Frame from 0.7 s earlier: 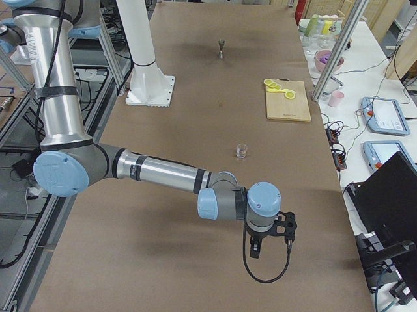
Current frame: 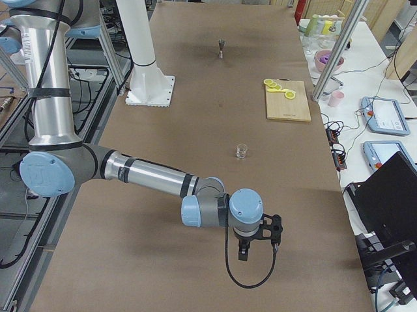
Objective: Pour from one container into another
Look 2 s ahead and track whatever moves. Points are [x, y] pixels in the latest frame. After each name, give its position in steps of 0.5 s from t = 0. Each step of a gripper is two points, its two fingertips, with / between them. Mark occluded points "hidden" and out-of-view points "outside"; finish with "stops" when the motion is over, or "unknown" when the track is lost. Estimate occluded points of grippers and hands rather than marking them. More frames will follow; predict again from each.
robot's right gripper: [247, 228]/[244, 253] [246, 212]/[243, 237] [245, 206]/[242, 231] [242, 208]/[238, 233] [240, 210]/[236, 234]

